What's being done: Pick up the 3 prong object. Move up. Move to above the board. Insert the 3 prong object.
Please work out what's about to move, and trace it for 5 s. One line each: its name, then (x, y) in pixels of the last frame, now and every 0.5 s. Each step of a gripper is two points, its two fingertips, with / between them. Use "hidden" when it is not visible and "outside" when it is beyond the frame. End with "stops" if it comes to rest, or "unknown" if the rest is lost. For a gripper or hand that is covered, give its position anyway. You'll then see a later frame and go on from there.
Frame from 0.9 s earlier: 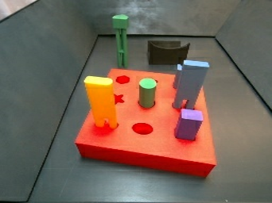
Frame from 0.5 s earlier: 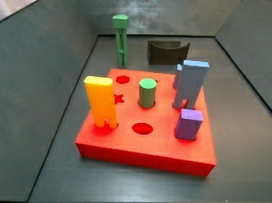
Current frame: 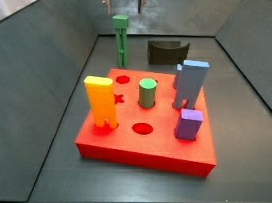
green three-prong peg: (122, 41) (122, 41) (122, 41) (122, 42) (123, 41) (122, 37) (125, 22) (136, 1) (139, 1) (134, 2) (131, 4)
gripper: (139, 14)/(112, 15) (134, 23)/(108, 26) (134, 28)/(108, 31) (127, 29)/(116, 30) (127, 28)/(116, 30) (127, 27)/(116, 29) (127, 8)/(114, 10) outside outside outside outside

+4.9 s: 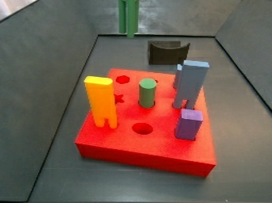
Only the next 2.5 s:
green three-prong peg: (129, 3) (141, 11) (157, 35) (155, 46) (154, 58) (153, 67)
gripper: outside outside (170, 20)/(151, 18) (169, 31)/(151, 28) (166, 41)/(149, 38) (164, 56)/(148, 53)

